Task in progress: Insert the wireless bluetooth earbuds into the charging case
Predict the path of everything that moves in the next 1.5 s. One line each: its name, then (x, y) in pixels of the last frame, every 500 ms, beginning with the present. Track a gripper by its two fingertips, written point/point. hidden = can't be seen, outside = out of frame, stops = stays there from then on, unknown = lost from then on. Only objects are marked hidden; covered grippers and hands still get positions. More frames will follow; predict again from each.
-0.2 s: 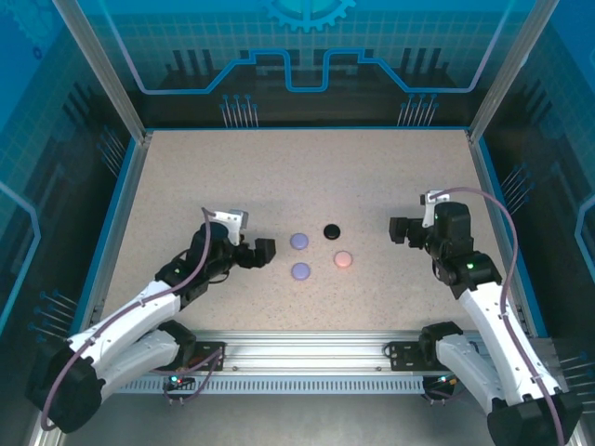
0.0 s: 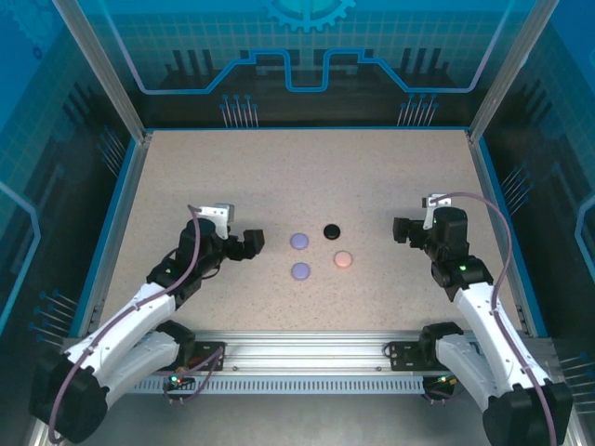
robot's left gripper: (230, 228)/(260, 232) (190, 221)/(220, 215) (184, 225)/(216, 221) (198, 218)/(228, 219)
robot's right gripper: (402, 219)/(438, 220) (397, 223)/(430, 221) (381, 216)/(412, 210) (382, 211)/(412, 205)

